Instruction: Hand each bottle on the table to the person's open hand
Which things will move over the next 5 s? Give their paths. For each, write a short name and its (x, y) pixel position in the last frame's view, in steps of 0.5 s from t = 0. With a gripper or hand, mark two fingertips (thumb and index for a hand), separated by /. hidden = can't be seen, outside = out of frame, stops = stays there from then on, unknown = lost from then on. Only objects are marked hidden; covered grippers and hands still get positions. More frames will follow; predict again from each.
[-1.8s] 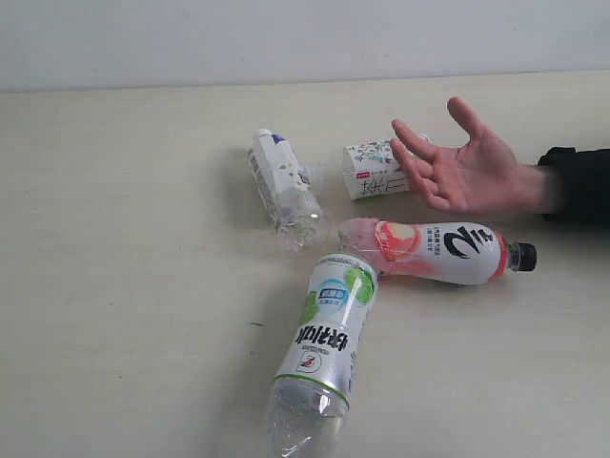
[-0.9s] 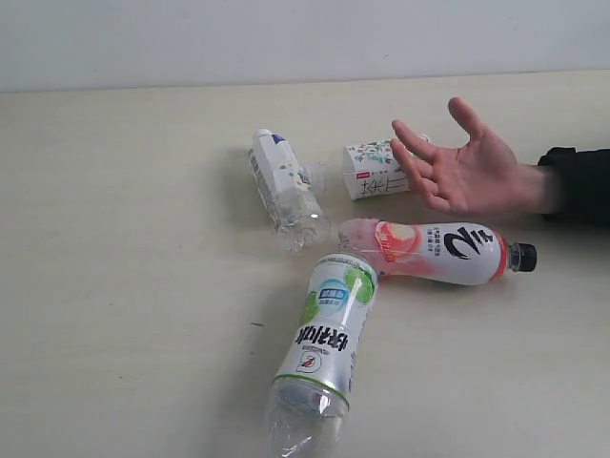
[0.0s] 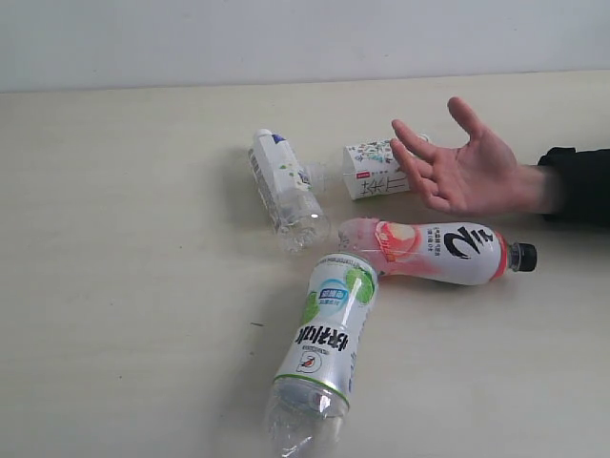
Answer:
person's hand: (453, 99)/(395, 122) (452, 98)/(393, 121) (452, 100)/(393, 122) (448, 104)/(394, 125) (443, 110)/(393, 125) (440, 113)/(393, 125) stops
robot's right gripper: outside outside outside outside (542, 176)/(552, 164) (553, 215)/(569, 169) (491, 236)/(498, 186) (491, 237)/(499, 187) (473, 242)/(480, 185) (421, 277)/(418, 215) (408, 284)/(403, 223)

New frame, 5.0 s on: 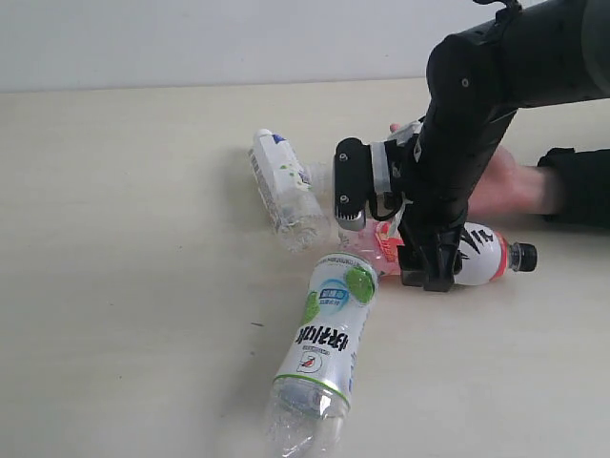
pink peach-label bottle with black cap: (437, 251) (437, 251) (438, 252) (454, 235) (503, 163) (519, 140) (501, 169) (492, 185) (494, 174) (532, 78) hidden
person's hand: (440, 114)/(393, 126) (440, 115)/(392, 128) (440, 115)/(392, 129) (440, 116)/(392, 130) (439, 116)/(392, 132) (441, 118)/(394, 136) (445, 122)/(398, 140) (449, 125)/(400, 143) (464, 128)/(401, 143) outside outside
robot's right gripper: (408, 284)/(403, 223) (397, 281)/(395, 219) (403, 281)/(402, 238) (411, 266)/(410, 222) (440, 215)/(453, 168) (464, 138)/(511, 128) (445, 171)/(490, 165) (437, 174)/(499, 166) (442, 113)/(519, 104) outside outside

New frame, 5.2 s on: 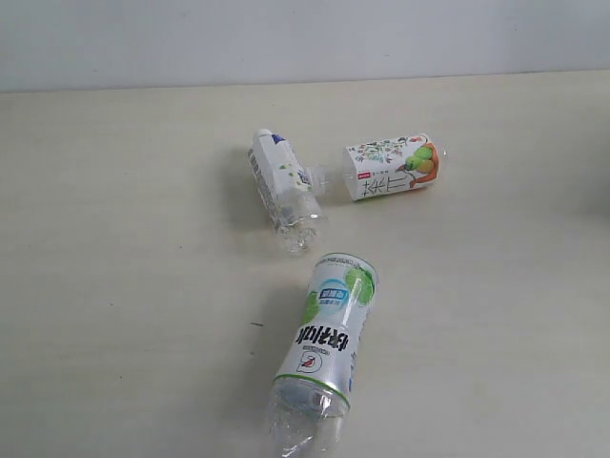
person's hand: outside outside outside outside (541, 85)/(512, 127) (445, 146)/(396, 170) (441, 149)/(392, 174) stops
robot's right gripper: outside outside outside outside outside (558, 9)/(558, 9) (434, 126)/(437, 124) (299, 140)/(344, 125) (256, 148)/(301, 126) (252, 163)/(295, 142) (249, 172)/(291, 150)

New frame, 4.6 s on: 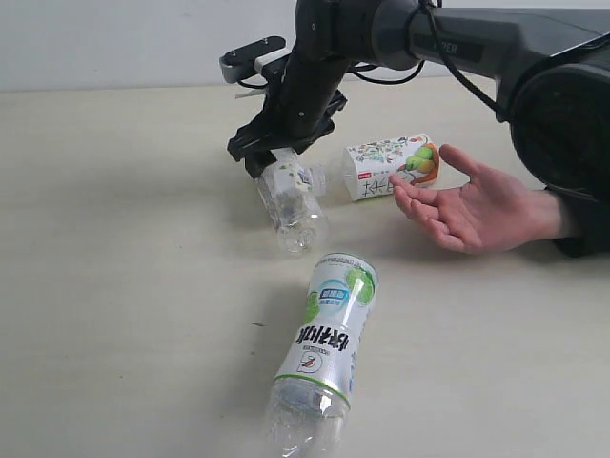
clear bottle with white and blue label: (288, 190) (288, 190) (285, 169) (276, 118) (399, 144) (516, 182) (485, 189) (474, 190) (464, 177) hidden hidden
person's hand: (442, 149)/(392, 177) (443, 148)/(392, 177) (443, 147)/(393, 178) (441, 149)/(393, 178) (441, 149)/(394, 176) (444, 149)/(396, 172) (456, 149)/(397, 166) (469, 152)/(401, 157) (471, 137)/(402, 145) outside outside
robot's right gripper: (252, 169)/(295, 148) (248, 174)/(292, 151) (249, 176)/(285, 158) (228, 126)/(270, 114) (311, 29)/(365, 18) (454, 149)/(510, 143) (430, 161)/(481, 156) (429, 165)/(478, 160) (424, 130)/(509, 118) (547, 169)/(549, 168) outside

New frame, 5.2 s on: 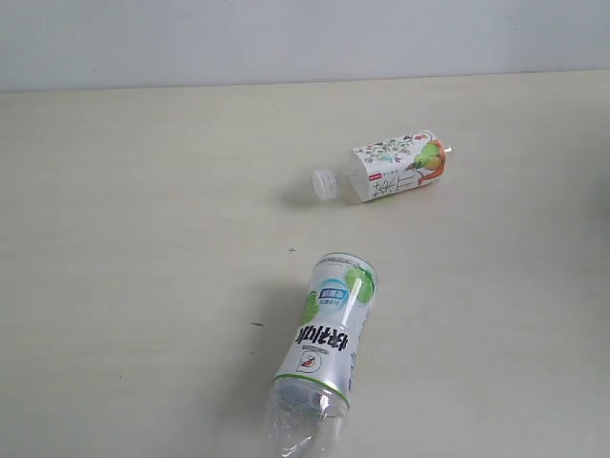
person's hand: outside outside outside outside outside outside (424, 139)/(371, 193) (432, 130)/(371, 183) (439, 120)/(372, 173) stops
robot's left gripper: outside outside outside outside outside outside (71, 29)/(71, 29) (185, 147)/(186, 148) (207, 214)/(241, 235) (258, 318)/(321, 375) (293, 320)/(370, 375)

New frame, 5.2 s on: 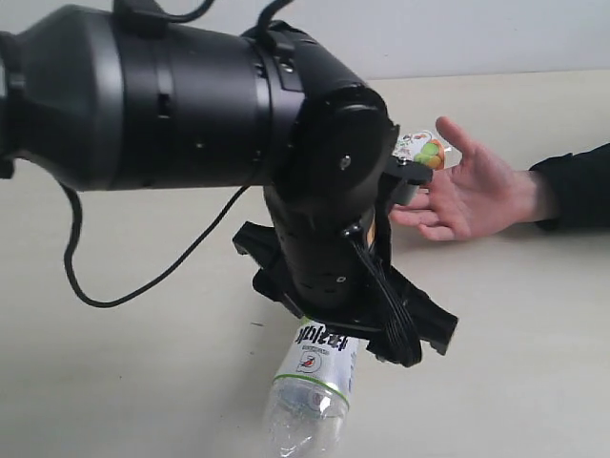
large lime-label bottle: (323, 355) (323, 355) (324, 357) (324, 338) (352, 246) (419, 140) (461, 163) (467, 172) (467, 186) (471, 184) (461, 197)
person's hand: (439, 120)/(373, 172) (439, 120)/(373, 172) (439, 120)/(373, 172) (439, 120)/(373, 172) (439, 120)/(373, 172) (440, 121)/(374, 168) (442, 122)/(376, 164) (448, 125)/(376, 167) (457, 134)/(376, 176) (463, 135)/(383, 170) (467, 138)/(378, 173)
robot's left gripper: (307, 317)/(385, 367) (305, 313)/(379, 356) (304, 337)/(372, 381) (313, 335)/(369, 371) (350, 226)/(388, 281) (511, 112)/(451, 159) (521, 158)/(456, 184) (524, 183)/(468, 213) (520, 193)/(470, 227) (523, 187)/(475, 224) (538, 175)/(459, 237)

